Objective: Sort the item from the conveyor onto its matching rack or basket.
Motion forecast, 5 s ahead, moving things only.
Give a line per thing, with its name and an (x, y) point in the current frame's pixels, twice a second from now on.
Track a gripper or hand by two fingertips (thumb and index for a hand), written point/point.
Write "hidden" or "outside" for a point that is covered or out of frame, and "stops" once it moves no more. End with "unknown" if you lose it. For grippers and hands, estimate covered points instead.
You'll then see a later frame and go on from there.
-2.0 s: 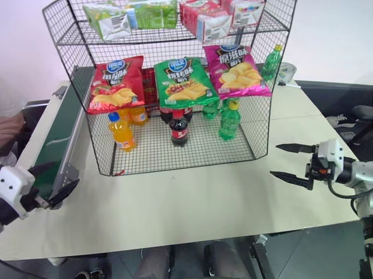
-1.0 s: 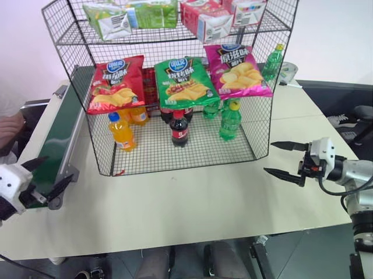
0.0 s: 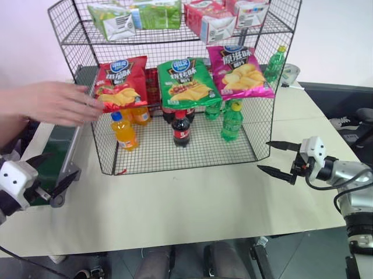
red chip bag: (121, 84) (118, 85) (26, 77) (93, 65) (90, 76) (82, 86) (86, 92) (82, 103) (78, 116) (69, 131) (59, 149)
left gripper: (52, 153)/(79, 170) (51, 153)/(78, 171) (51, 153)/(78, 172) (47, 151)/(73, 169) (41, 153)/(67, 173) (34, 157)/(60, 178) (23, 166)/(47, 188) (15, 180)/(33, 201) (15, 185)/(33, 204) (21, 184)/(37, 204) (27, 183)/(42, 202)
right gripper: (266, 143)/(257, 166) (266, 142)/(256, 164) (265, 138)/(254, 160) (261, 137)/(251, 160) (247, 141)/(240, 167) (231, 153)/(228, 182) (223, 153)/(220, 182) (222, 151)/(219, 180) stops
human hand on the right: (89, 88)/(104, 105) (105, 91)/(121, 100) (5, 77)/(12, 88) (86, 68)/(93, 76) (75, 82)/(79, 85) (48, 99)/(50, 90) (60, 103)/(69, 95) (58, 115)/(65, 108) (42, 115)/(46, 114) (21, 106)/(23, 111) (24, 114)/(26, 120)

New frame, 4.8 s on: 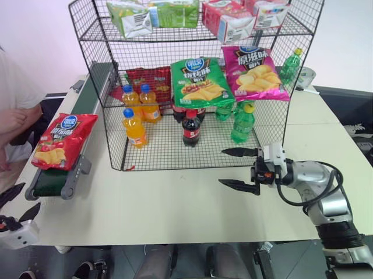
red chip bag: (64, 141) (53, 161) (47, 175) (66, 168) (85, 162) (106, 146) (114, 104) (118, 83) (120, 75) (121, 71) (122, 72)
left gripper: (26, 183)/(41, 202) (28, 184)/(43, 202) (32, 182)/(46, 200) (52, 177)/(60, 190) (72, 172)/(73, 180) (93, 155)/(91, 161) (100, 115)/(99, 121) (108, 88)/(109, 94) (115, 76)/(116, 82) (121, 67)/(122, 73) (117, 56)/(122, 73)
right gripper: (221, 152)/(218, 180) (221, 152)/(218, 180) (223, 151)/(219, 179) (227, 147)/(223, 175) (230, 144)/(227, 171) (233, 141)/(229, 169) (233, 141)/(229, 169) (232, 141)/(227, 168) (230, 141)/(225, 168) stops
human hand on the right: (25, 112)/(27, 117) (24, 117)/(25, 123) (23, 121)/(25, 127) (24, 121)/(26, 127) stops

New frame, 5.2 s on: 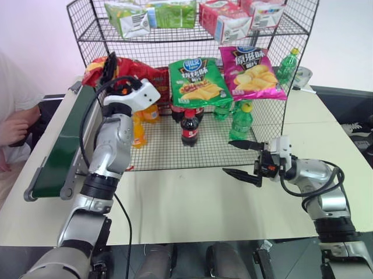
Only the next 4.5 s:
red chip bag: (122, 74) (137, 77) (143, 82) (143, 83) (143, 83) (142, 83) (134, 78) (135, 73) (139, 79) (139, 80)
left gripper: (114, 51)/(121, 74) (114, 54)/(121, 80) (119, 63)/(124, 86) (123, 82)/(126, 95) (118, 75)/(125, 96) (129, 80)/(128, 90) (123, 82)/(124, 89) (126, 74)/(128, 81) (115, 61)/(122, 85) (112, 88)/(119, 109)
right gripper: (228, 142)/(222, 169) (227, 143)/(222, 170) (227, 144)/(221, 170) (227, 144)/(221, 170) (229, 133)/(223, 159) (231, 129)/(223, 155) (229, 130)/(222, 156) (228, 132)/(220, 158) stops

